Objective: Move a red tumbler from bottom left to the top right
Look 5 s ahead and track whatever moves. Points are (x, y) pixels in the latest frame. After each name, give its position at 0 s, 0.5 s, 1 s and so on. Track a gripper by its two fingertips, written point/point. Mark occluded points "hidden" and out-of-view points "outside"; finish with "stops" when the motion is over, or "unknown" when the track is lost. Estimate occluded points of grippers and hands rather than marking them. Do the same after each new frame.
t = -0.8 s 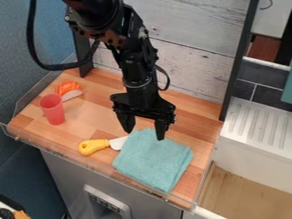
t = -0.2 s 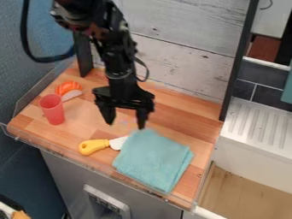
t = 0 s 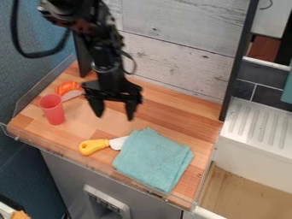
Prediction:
red plastic tumbler: (52, 109) (52, 109) (52, 109) (53, 108) (53, 108) (55, 109) (83, 96) (129, 90) (171, 94) (183, 100) (188, 106)
black robot gripper: (99, 117)/(130, 120) (66, 102)/(95, 103) (42, 101)/(72, 101) (48, 104)/(69, 104) (54, 106)/(66, 107) (57, 107)/(66, 109) (86, 95)/(94, 97) (133, 89)/(140, 92) (175, 94)/(181, 98) (186, 102)/(193, 105) (191, 107)/(197, 110)

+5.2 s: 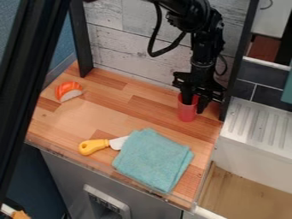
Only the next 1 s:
black robot gripper: (187, 107)/(199, 113) (181, 104)/(206, 113) (178, 90)/(208, 99)

